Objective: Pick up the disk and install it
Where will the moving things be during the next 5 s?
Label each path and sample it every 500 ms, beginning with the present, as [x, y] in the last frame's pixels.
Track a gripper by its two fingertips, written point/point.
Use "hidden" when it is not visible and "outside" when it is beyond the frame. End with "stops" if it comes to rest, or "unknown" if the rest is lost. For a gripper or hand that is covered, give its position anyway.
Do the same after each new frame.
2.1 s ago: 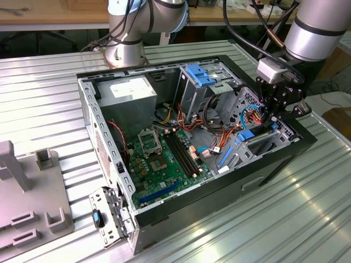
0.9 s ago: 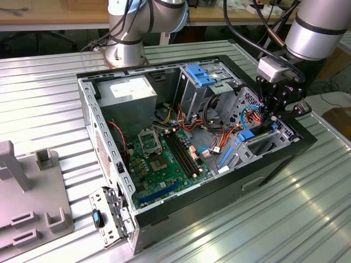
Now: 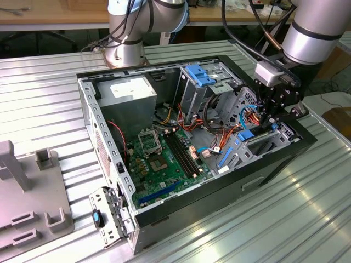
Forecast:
gripper: [264, 122]/[266, 124] [264, 120]/[268, 124] [266, 116]/[271, 120] [268, 118]/[269, 119] [269, 118]/[269, 118] [269, 118]/[269, 118] [269, 118]/[269, 118] [272, 113]/[272, 113] [274, 109]/[274, 109] stops

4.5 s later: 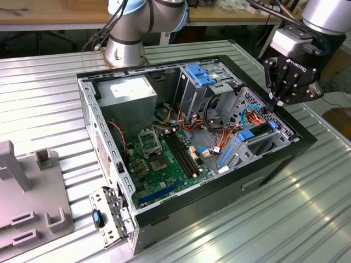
gripper: [274, 108]/[274, 108] [272, 107]/[272, 107] [267, 102]/[272, 107] [265, 101]/[270, 105] [266, 104]/[271, 108] [263, 102]/[268, 106] [264, 105]/[270, 109] [264, 107]/[268, 109] [265, 108]/[267, 109] [267, 111]/[269, 113] [267, 113]/[269, 114]

